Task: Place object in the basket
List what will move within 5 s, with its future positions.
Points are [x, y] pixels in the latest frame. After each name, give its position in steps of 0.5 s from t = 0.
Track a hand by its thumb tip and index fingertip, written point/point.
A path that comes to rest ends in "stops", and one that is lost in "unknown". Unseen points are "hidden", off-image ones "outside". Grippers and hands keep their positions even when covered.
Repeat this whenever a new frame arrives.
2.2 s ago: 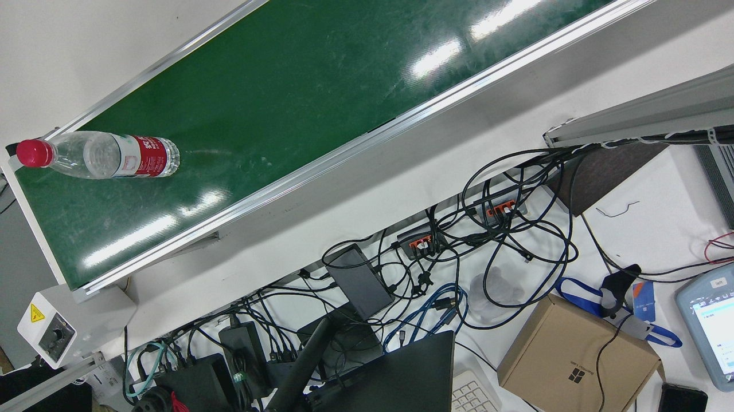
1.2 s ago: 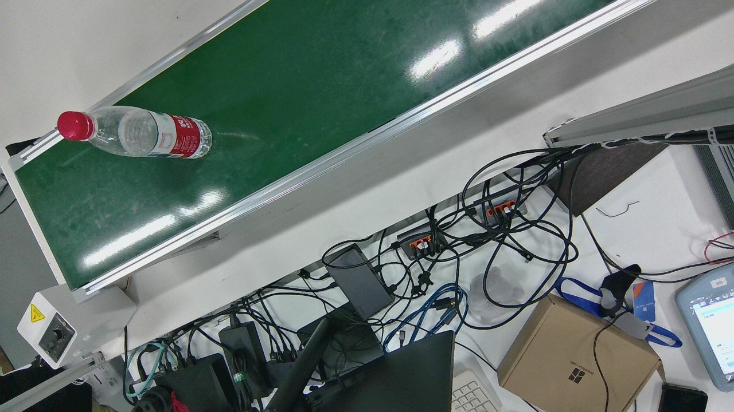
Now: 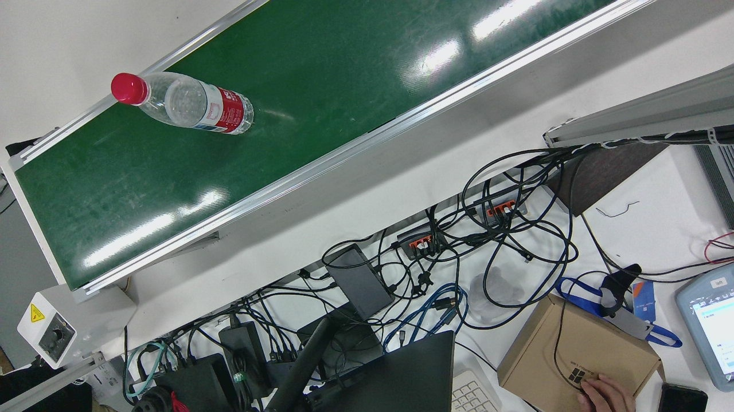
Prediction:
clear water bottle with red cap: [187, 103] [208, 90] [229, 76] [251, 62] [274, 48] [297, 35] [321, 22] [346, 13] [375, 10] [404, 8] [427, 5]

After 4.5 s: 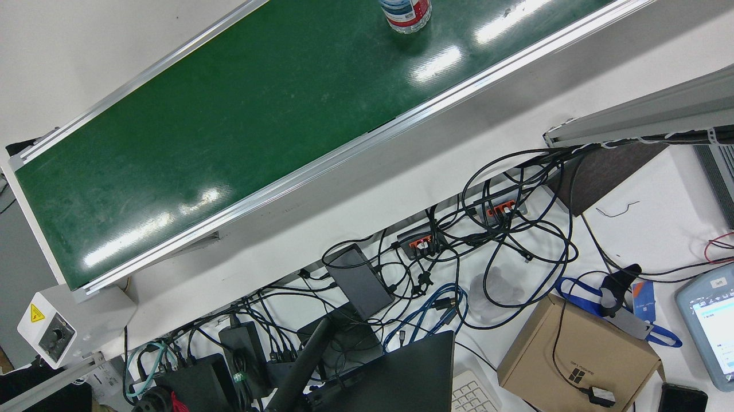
clear water bottle with red cap: [403, 8] [426, 5] hidden hidden hidden hidden hidden hidden hidden hidden hidden

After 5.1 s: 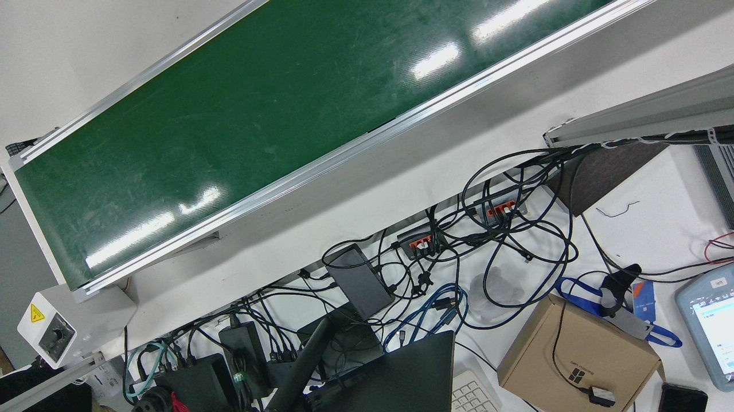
human hand: outside [607, 396]/[616, 381] [606, 399]/[611, 384] [604, 405]/[603, 390] stops

